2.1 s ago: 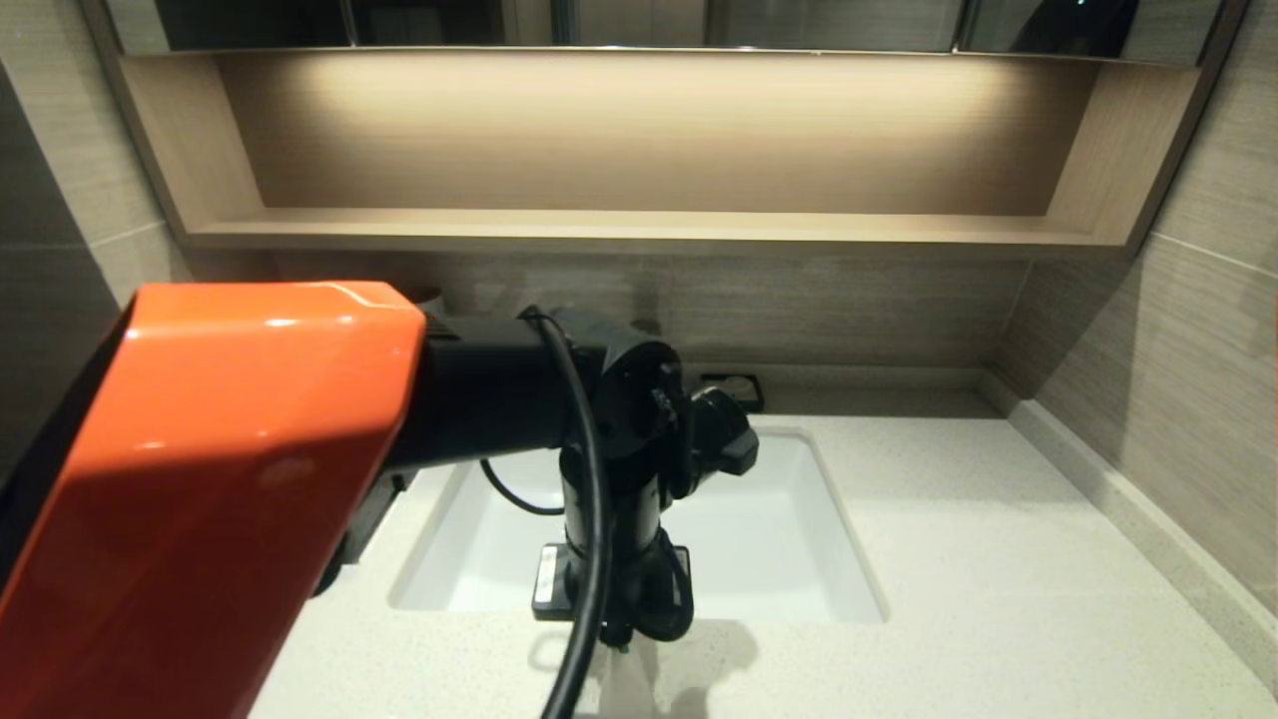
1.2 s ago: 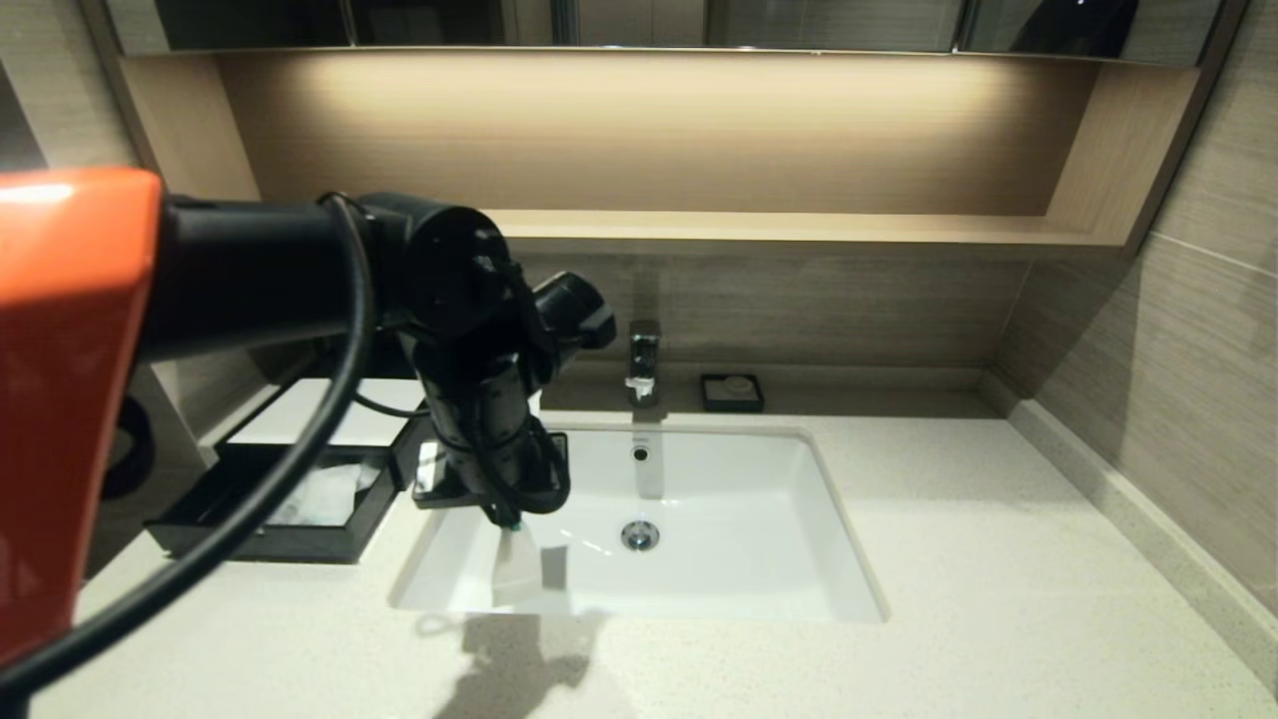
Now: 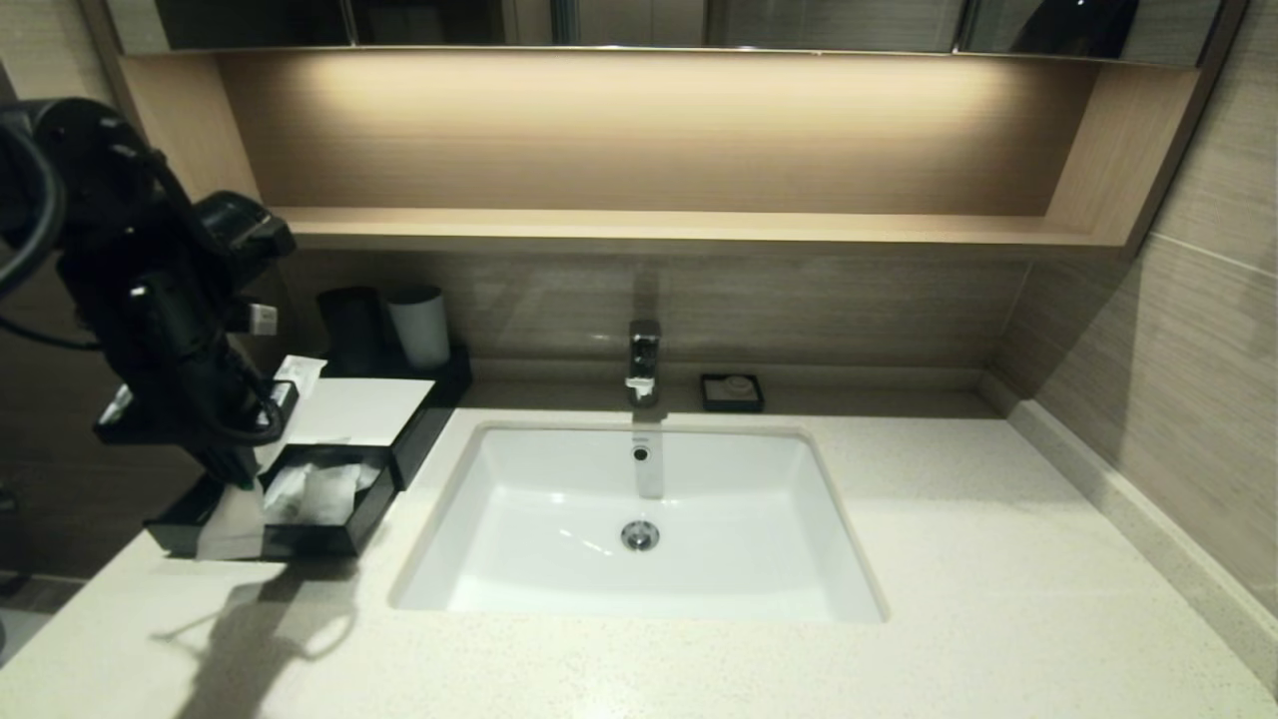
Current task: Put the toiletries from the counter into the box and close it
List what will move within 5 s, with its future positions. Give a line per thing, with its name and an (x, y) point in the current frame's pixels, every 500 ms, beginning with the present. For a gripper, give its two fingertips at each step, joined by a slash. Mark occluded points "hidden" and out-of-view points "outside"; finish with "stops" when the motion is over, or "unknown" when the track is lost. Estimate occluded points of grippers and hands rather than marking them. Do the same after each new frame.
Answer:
translucent toiletry packet: (268, 457) (191, 489) (183, 508) (181, 526) (198, 533) (213, 533) (227, 529) (234, 524) (242, 519) (251, 510) (258, 503)
robot's left gripper: (236, 475)/(240, 475) (147, 509)/(152, 510) (124, 528)/(129, 528) (141, 543)/(146, 543) (160, 550)/(164, 550) (178, 553)/(182, 554) (193, 548)/(197, 549) (205, 540)/(208, 541) (220, 527)/(223, 527) (232, 514)/(235, 514) (241, 507)/(244, 507)

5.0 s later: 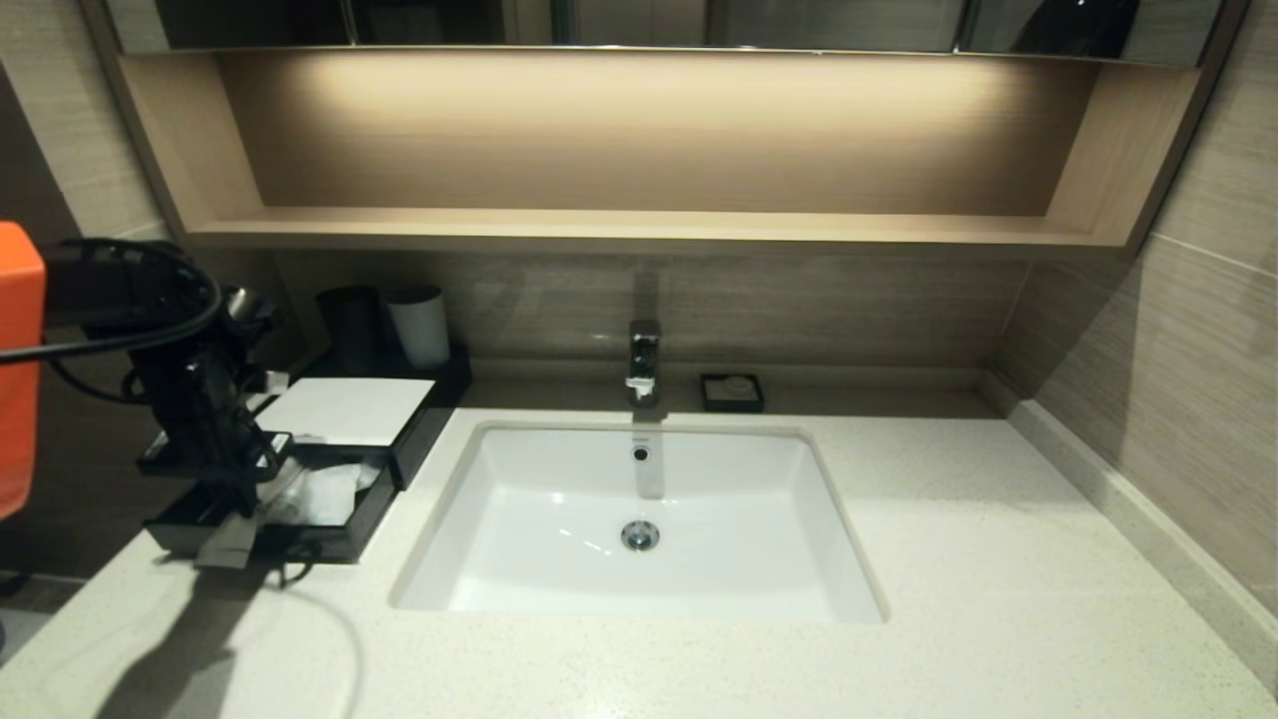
robot's left gripper: (241, 507)/(244, 507) (250, 499)/(253, 499) (258, 484)/(261, 484) (264, 478)/(267, 478) (263, 477)/(266, 477) (251, 479)/(254, 479) (236, 479)/(259, 481) (207, 472)/(279, 478) (207, 451)/(300, 456) (197, 439)/(256, 442) (172, 493)/(176, 493)

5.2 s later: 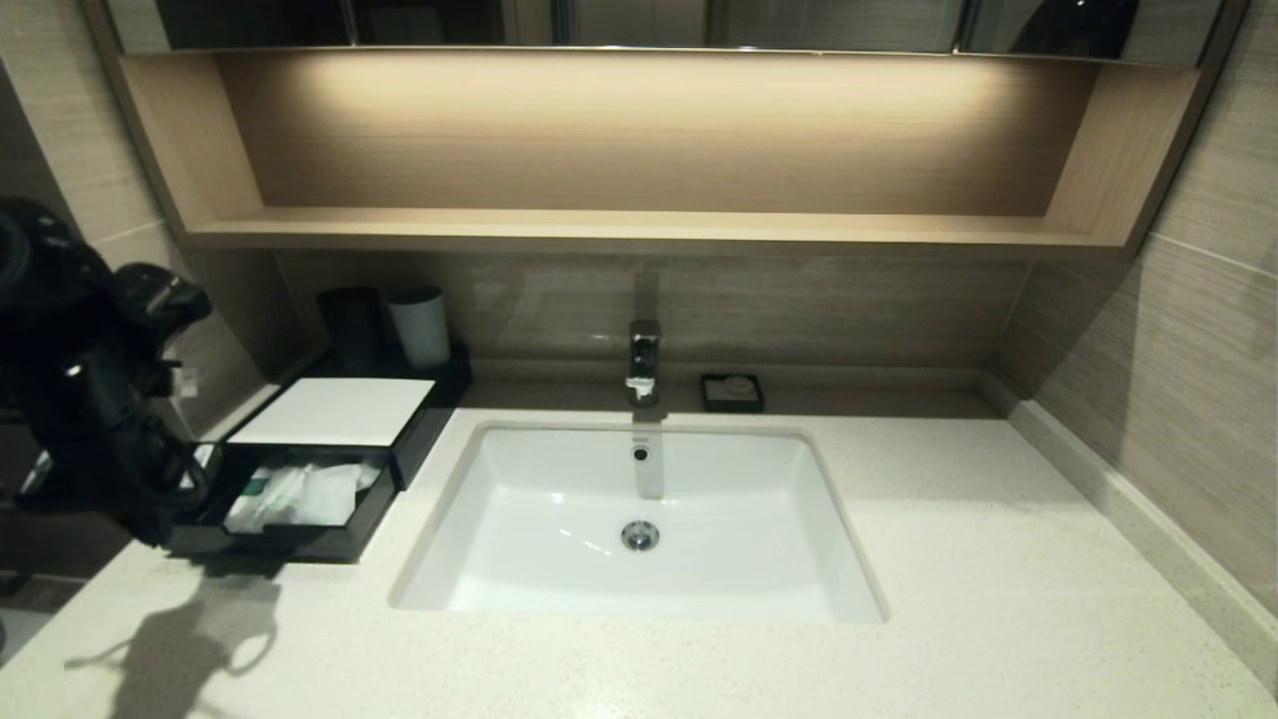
robot's left gripper: (156, 540)/(159, 540) (159, 576)/(162, 576) (175, 582)/(179, 582) (198, 580)/(201, 579) (210, 574)/(213, 574) (213, 574)/(216, 574) (218, 573)/(221, 573) (223, 568)/(226, 568) (230, 560)/(233, 560) (238, 551)/(241, 551) (247, 541)/(250, 541)

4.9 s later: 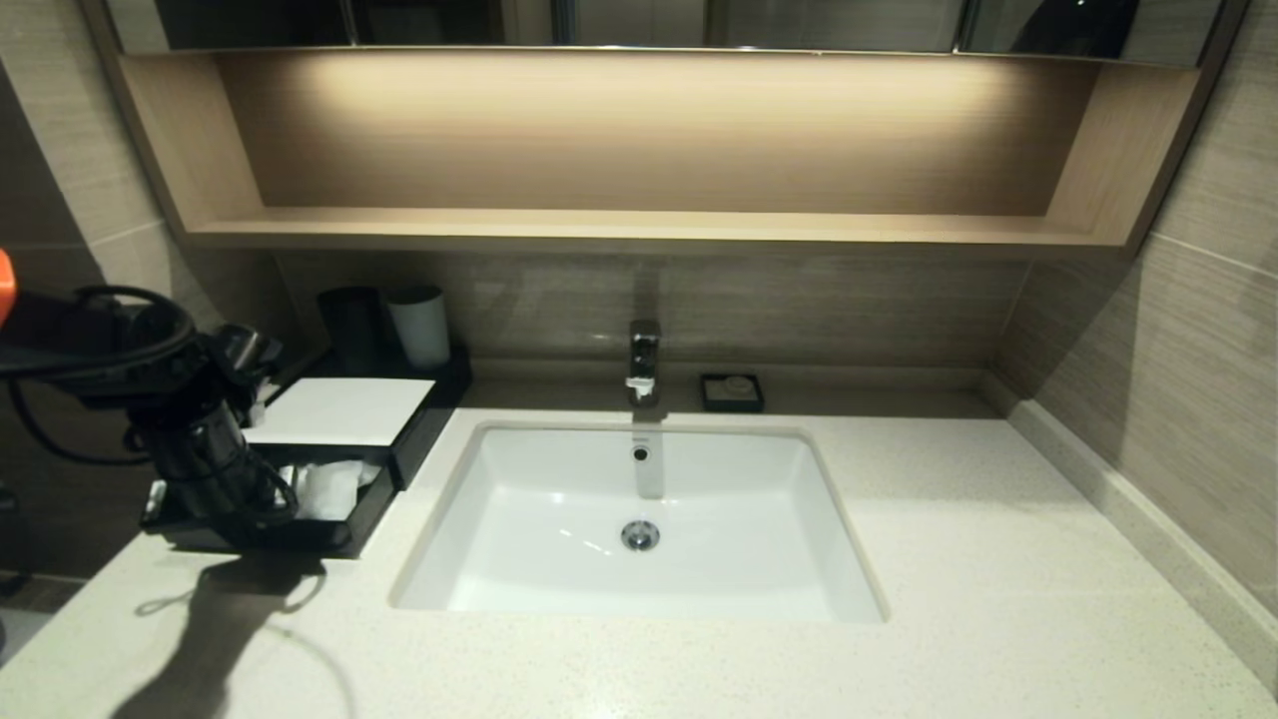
black box drawer: (284, 495) (288, 489) (294, 483) (298, 479) (301, 474) (304, 471) (309, 465) (313, 459) (317, 453) (324, 447) (327, 441)
robot's left gripper: (246, 542)/(249, 542) (256, 531)/(259, 530) (268, 529)/(271, 529) (273, 525)/(275, 525) (275, 522)/(278, 521) (281, 514)/(284, 514) (289, 507)/(292, 506) (294, 503)/(297, 502) (299, 498)/(301, 497) (302, 488)/(305, 488) (308, 482)/(310, 481)

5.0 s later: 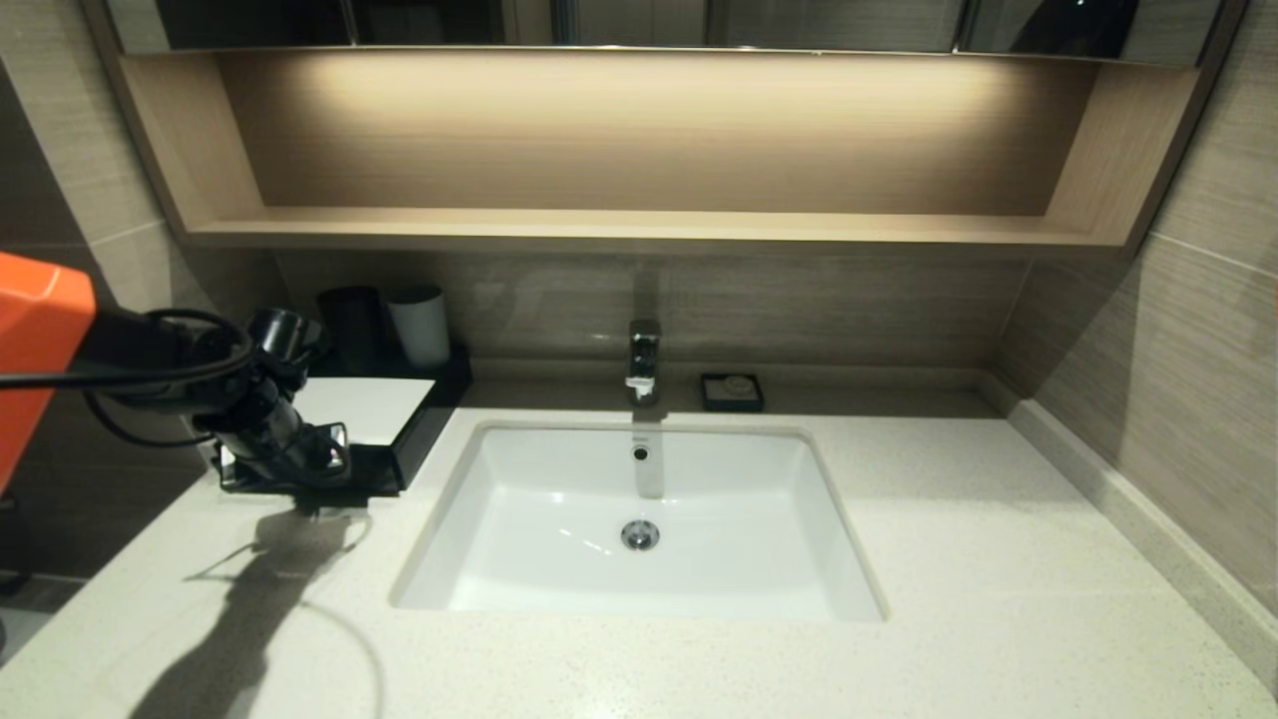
robot's left gripper: (308, 482)/(310, 481) (311, 474)/(313, 474) (312, 470)/(315, 470) (306, 474)/(308, 474) (292, 483)/(295, 482) (262, 489)/(265, 489) (213, 511)/(217, 510) (161, 540)/(165, 540) (103, 607)/(107, 607) (51, 669)/(56, 669) outside

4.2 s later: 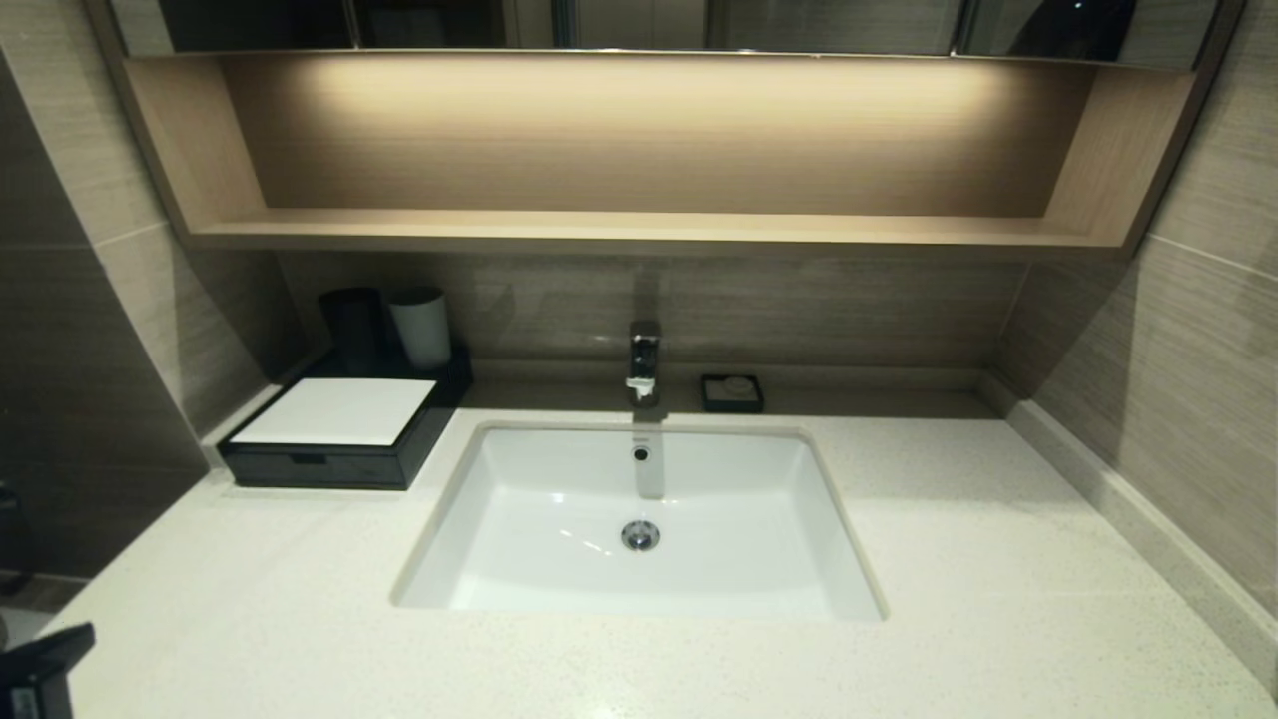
robot's left gripper: (79, 633)/(84, 633) (22, 678)/(27, 678) outside outside outside outside outside outside outside stops

